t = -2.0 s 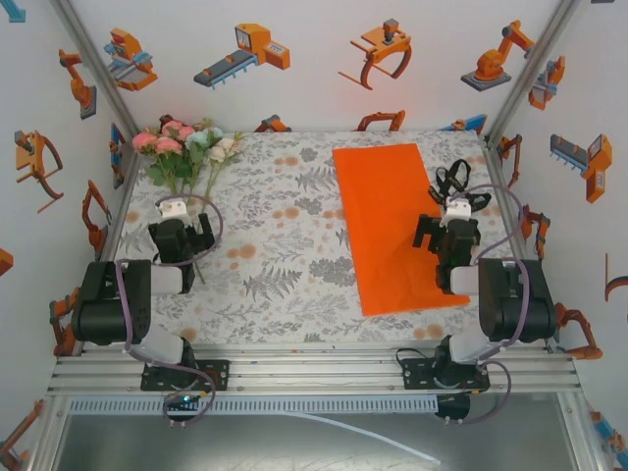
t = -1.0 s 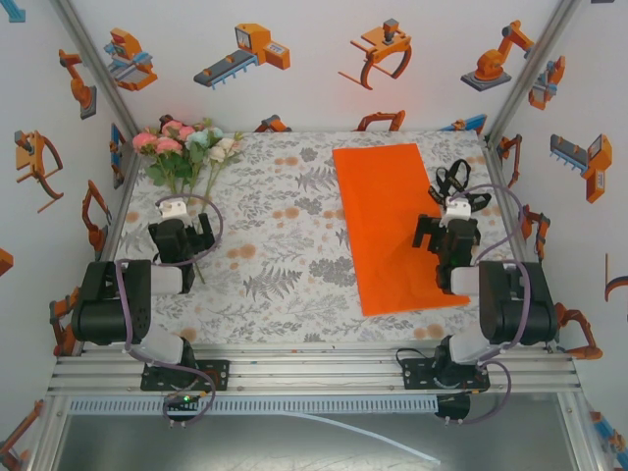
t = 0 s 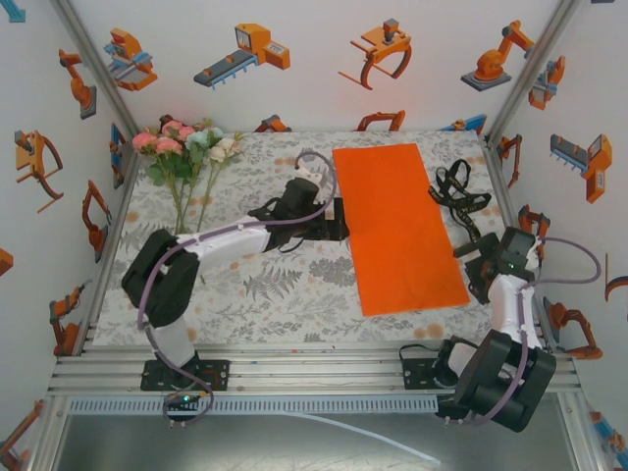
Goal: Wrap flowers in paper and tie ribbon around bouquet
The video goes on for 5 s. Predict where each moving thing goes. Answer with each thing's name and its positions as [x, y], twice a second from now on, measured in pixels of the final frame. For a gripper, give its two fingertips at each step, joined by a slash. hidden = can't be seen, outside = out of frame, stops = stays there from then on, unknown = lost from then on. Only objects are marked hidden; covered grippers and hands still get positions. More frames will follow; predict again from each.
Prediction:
orange wrapping paper: [396, 230] [387, 218] [383, 216] stops
robot's left gripper: [317, 214]/[346, 215] [334, 224]/[363, 227] [314, 216]/[344, 215] [326, 229]/[353, 230] [333, 230]/[360, 232] stops
robot's right gripper: [473, 251]/[487, 283] [456, 254]/[465, 277] [442, 238]/[459, 262] [443, 238]/[460, 260] [431, 240]/[443, 261] [439, 247]/[454, 269] [431, 242]/[440, 264] [441, 257]/[453, 281] [445, 260]/[455, 277] [444, 259]/[457, 281] [444, 264]/[453, 279]

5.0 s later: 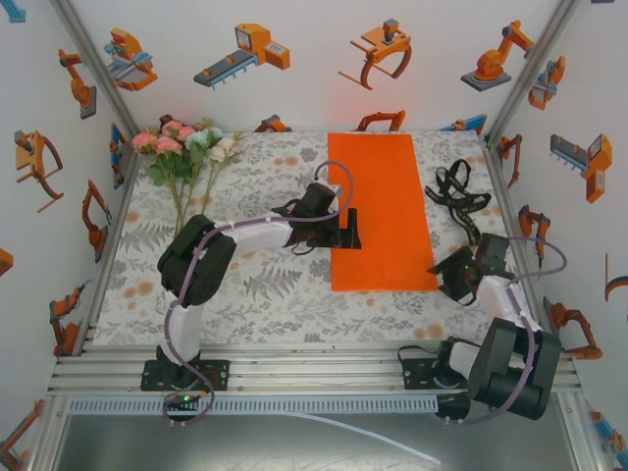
orange wrapping paper: [379, 214] [378, 214] [378, 214] [375, 216] [352, 214] [325, 207] [314, 208] [314, 218] [313, 232] [314, 231] [319, 228]
robot's left gripper: [332, 230]/[361, 231] [333, 229]/[361, 230] [364, 221]/[388, 241] [372, 219]/[372, 219] [296, 199]/[296, 199] [232, 211]/[232, 211] [213, 216]/[213, 216] [209, 208]/[210, 207] [196, 194]/[210, 188] [233, 227]/[247, 222] [219, 206]/[235, 199]
robot's right gripper: [444, 264]/[453, 279] [446, 272]/[446, 272] [414, 211]/[414, 211] [411, 199]/[422, 213] [406, 236]/[406, 236] [384, 256]/[384, 256] [376, 222]/[376, 222] [380, 240]/[380, 240] [392, 248]/[392, 248] [401, 230]/[401, 230] [410, 228]/[410, 228]

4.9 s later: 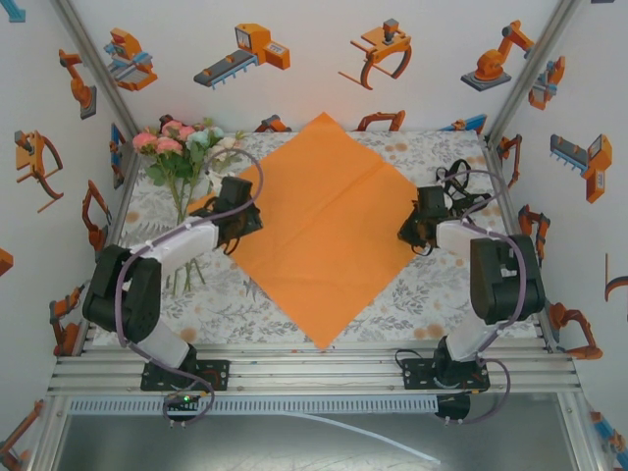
pink flower: [177, 191] [176, 191] [178, 182] [209, 148] [286, 169] [302, 178] stops
light blue flower: [191, 189] [191, 189] [191, 189] [191, 189] [191, 189] [191, 189] [191, 189] [190, 189] [189, 189] [187, 186] [182, 137]
robot's left gripper: [235, 214]/[250, 208] [158, 192]/[172, 185] [168, 195]/[168, 195] [236, 132]/[236, 132] [302, 170]/[302, 170] [297, 177]/[304, 176] [237, 144]/[250, 142] [175, 168]/[188, 168] [187, 182]/[199, 183] [190, 179]/[190, 179] [180, 130]/[180, 130]
robot's right gripper: [411, 226]/[411, 226] [410, 214]/[412, 216] [405, 210]/[409, 213] [371, 199]/[384, 205] [374, 202]/[392, 208] stops

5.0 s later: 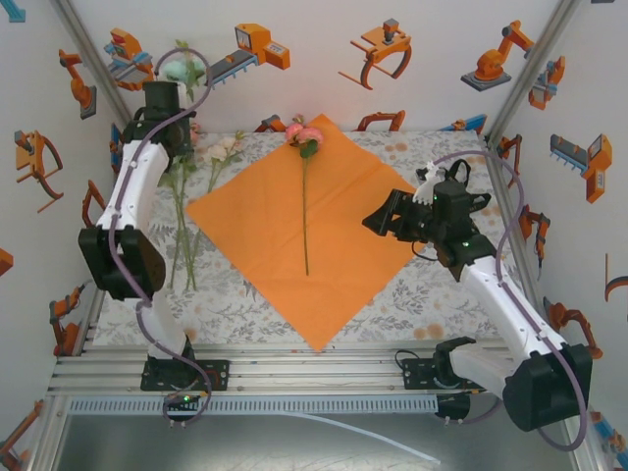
light blue flower: [182, 137] [319, 135] [328, 160] [321, 178] stops
pink flower with dark bud: [182, 183] [182, 185] [182, 185] [182, 185] [182, 185] [182, 185] [182, 185] [181, 185] [179, 184] [173, 178] [173, 155]
robot's left gripper: [178, 132]/[178, 132] [312, 130]/[312, 130] [328, 155]/[328, 155] [323, 162]/[327, 163] [316, 151]/[325, 152] [183, 145]/[193, 142] [163, 175]/[173, 171] [173, 169]/[183, 167] [181, 172]/[191, 172] [183, 176]/[183, 176] [166, 128]/[166, 128]

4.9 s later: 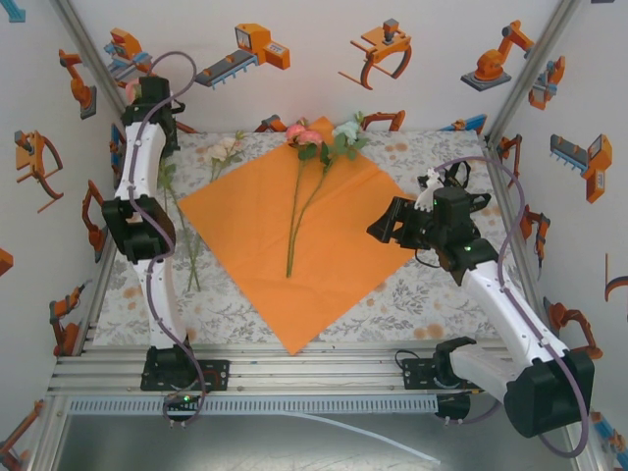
pink flower with dark bud: [159, 153] [231, 165] [284, 176] [284, 184] stops
peach flower: [168, 196] [168, 196] [168, 196] [168, 196] [168, 196] [167, 195] [164, 190] [160, 185] [162, 149] [271, 161] [314, 174]
robot's left gripper: [162, 140]/[162, 140] [268, 119]/[268, 119] [281, 162]/[281, 162] [271, 165]/[279, 162] [151, 153]/[162, 150] [157, 175]/[170, 172] [160, 177]/[169, 175] [156, 176]/[162, 175] [159, 127]/[164, 125] [280, 135]/[284, 134] [321, 154]/[325, 153]

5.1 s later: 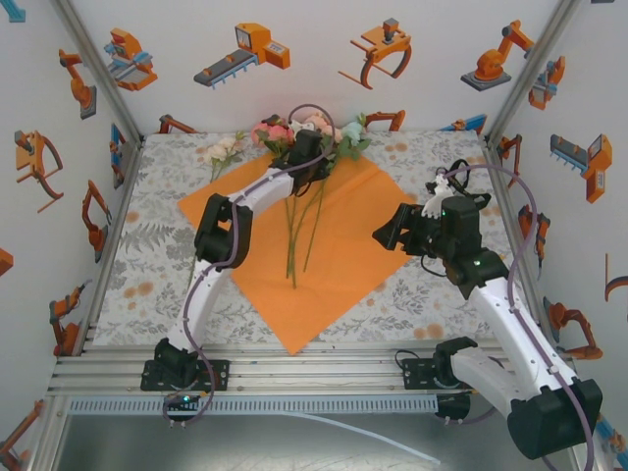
cream white flower: [209, 194] [209, 194] [209, 194] [210, 194] [211, 195] [188, 165] [215, 126] [318, 175] [313, 178] stops
robot's left gripper: [322, 157]/[325, 157] [312, 149]/[325, 146] [189, 129]/[206, 127] [203, 158]/[213, 158] [209, 164]/[217, 163] [188, 155]/[188, 155] [202, 93]/[202, 93] [315, 138]/[315, 138] [304, 147]/[313, 145] [266, 148]/[279, 144] [227, 273]/[238, 261]
robot's right gripper: [384, 218]/[404, 222] [384, 218]/[404, 223] [382, 217]/[401, 222] [380, 217]/[399, 223] [379, 217]/[398, 223] [381, 215]/[401, 221] [384, 212]/[403, 217] [387, 216]/[407, 221] [387, 218]/[408, 223] [390, 220]/[408, 228] [374, 240]/[390, 250]

